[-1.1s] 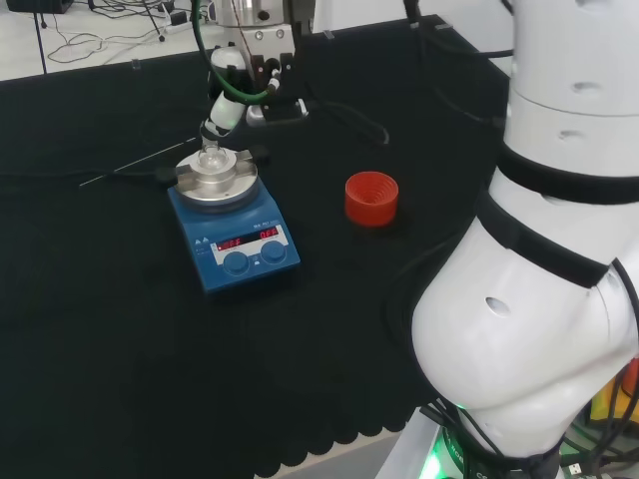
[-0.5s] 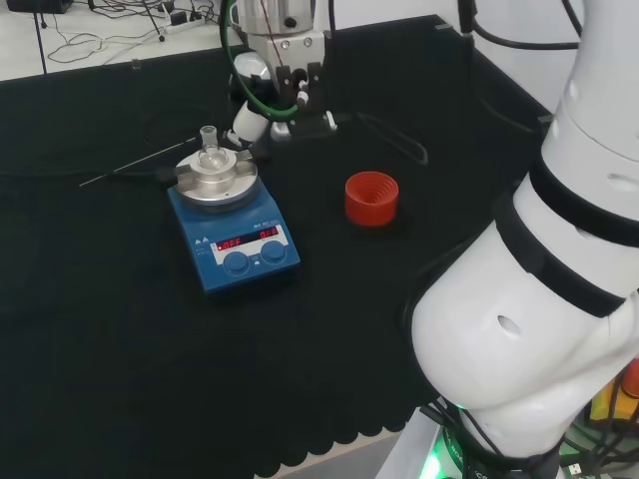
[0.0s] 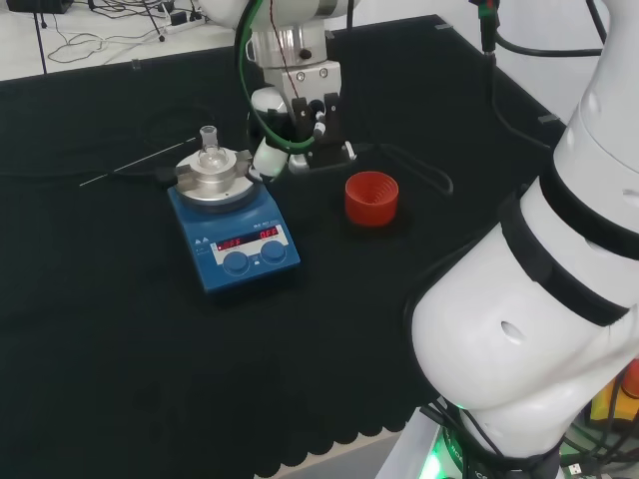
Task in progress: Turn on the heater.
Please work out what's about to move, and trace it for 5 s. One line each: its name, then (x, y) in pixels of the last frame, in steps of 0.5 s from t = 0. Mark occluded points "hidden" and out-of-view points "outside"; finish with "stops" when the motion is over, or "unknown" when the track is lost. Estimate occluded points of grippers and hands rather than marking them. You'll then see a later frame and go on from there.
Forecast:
robot's hand: (268, 167) (274, 193) (278, 219) (274, 229) (271, 241) (269, 247) (268, 252) (267, 254) stops

